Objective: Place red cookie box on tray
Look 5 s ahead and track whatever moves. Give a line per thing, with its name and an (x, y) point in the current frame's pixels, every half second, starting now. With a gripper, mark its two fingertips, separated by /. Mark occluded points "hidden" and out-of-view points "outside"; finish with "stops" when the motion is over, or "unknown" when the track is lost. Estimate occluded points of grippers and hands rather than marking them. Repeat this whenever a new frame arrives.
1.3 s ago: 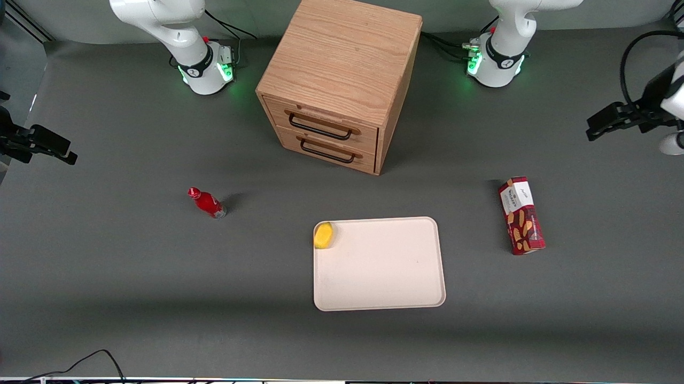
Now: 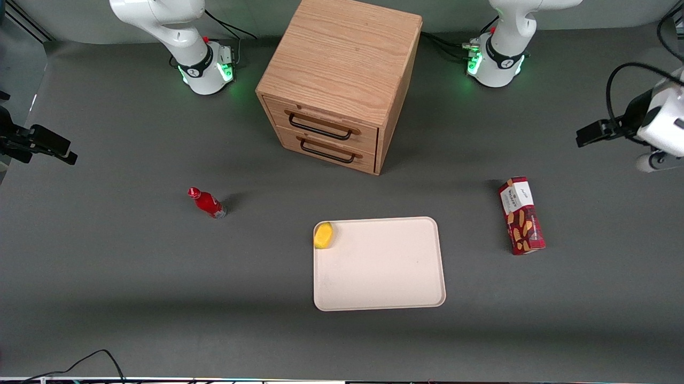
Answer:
red cookie box: (522, 215) (522, 215) (522, 215) (522, 215) (522, 215) (531, 201) (546, 177) (558, 159) (540, 169) (491, 205) (443, 240)
gripper: (578, 144)/(621, 136) (548, 179)/(584, 172) (525, 213)/(556, 207) (517, 223)/(547, 217) (516, 222)/(537, 218) (524, 220)/(527, 220) (544, 193)/(546, 193) (577, 159)/(581, 159) (540, 173)/(543, 172) (458, 216)/(460, 215) (435, 253)/(437, 253)

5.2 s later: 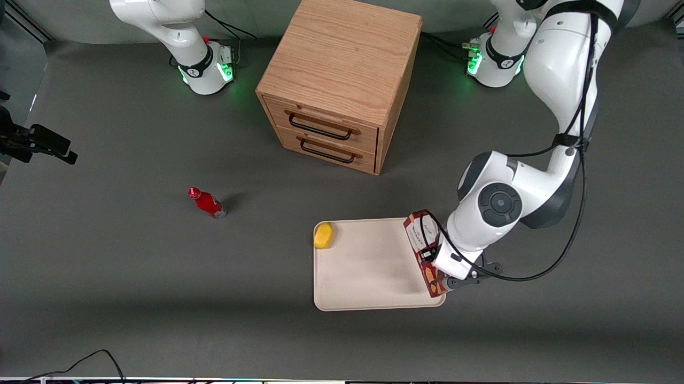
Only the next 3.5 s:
gripper: (433, 258)/(435, 258) (422, 256)/(424, 256) (421, 255)/(423, 255) (420, 258)/(430, 255) (418, 260)/(448, 251) (463, 230)/(500, 222) (543, 191)/(586, 187) (616, 164)/(669, 165)

